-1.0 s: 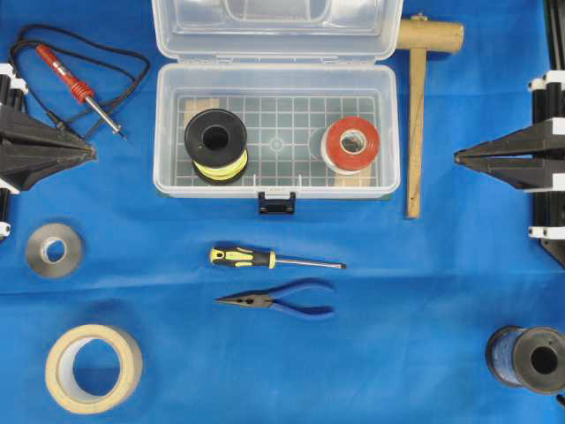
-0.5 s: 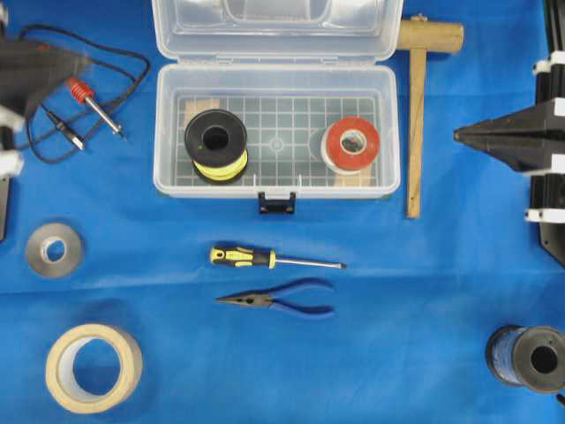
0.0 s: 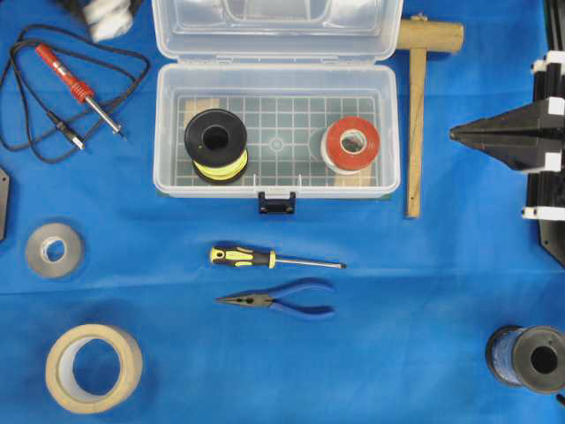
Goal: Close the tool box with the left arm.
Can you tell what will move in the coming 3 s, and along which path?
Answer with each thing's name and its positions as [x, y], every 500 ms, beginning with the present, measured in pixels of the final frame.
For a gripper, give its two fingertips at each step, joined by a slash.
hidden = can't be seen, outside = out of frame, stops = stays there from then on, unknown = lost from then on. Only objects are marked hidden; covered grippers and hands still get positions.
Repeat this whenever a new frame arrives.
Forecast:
clear plastic tool box lid: [277, 12] [277, 12] [277, 12] [277, 11] [282, 21] [278, 111] [278, 111]
robot's left gripper: outside outside outside outside outside/[239, 63] [197, 172]/[206, 236] [173, 146]/[161, 230]
robot's right gripper: [497, 115]/[497, 102] [485, 117]/[485, 105] [483, 120]/[483, 108] [483, 120]/[483, 108] [488, 117]/[489, 105] [491, 117]/[491, 104] [495, 114]/[495, 102]

